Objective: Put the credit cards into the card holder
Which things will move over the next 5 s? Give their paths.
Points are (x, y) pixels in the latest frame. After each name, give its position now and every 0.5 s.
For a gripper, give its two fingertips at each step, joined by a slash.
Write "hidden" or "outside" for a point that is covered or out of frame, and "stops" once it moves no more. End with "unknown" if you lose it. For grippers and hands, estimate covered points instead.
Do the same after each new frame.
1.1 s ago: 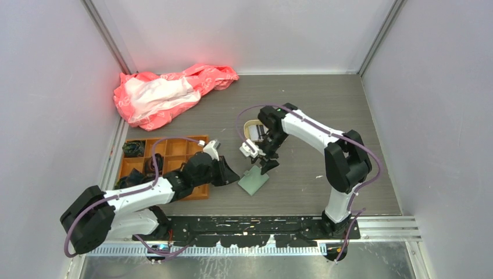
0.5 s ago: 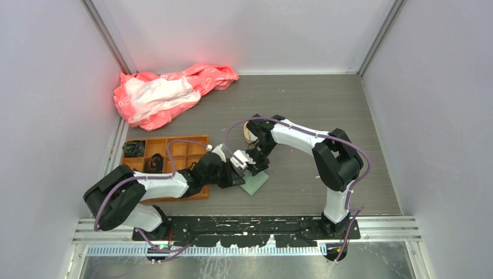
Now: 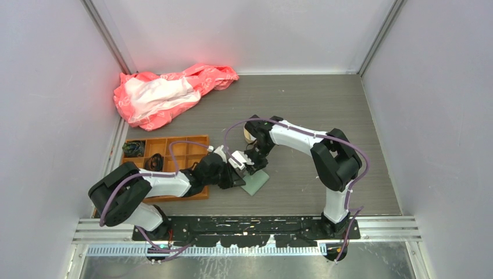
robot's right gripper: (250, 175)/(247, 172) (249, 175)/(247, 173) (250, 175)/(250, 175) (254, 176)/(254, 176) stops

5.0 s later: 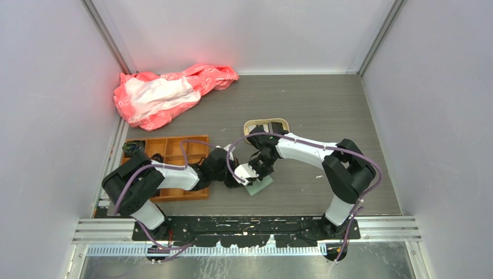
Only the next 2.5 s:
robot's left gripper: (251, 183)/(251, 183) (251, 184)/(251, 183) (251, 184)/(252, 184) (249, 183)/(251, 182) (233, 153)/(243, 153) (191, 115)/(213, 117)
robot's right gripper: (256, 179)/(256, 179) (257, 180)/(257, 180) (257, 181)/(257, 181) (257, 182)/(253, 175) (272, 149)/(277, 129) (314, 76)/(338, 73)

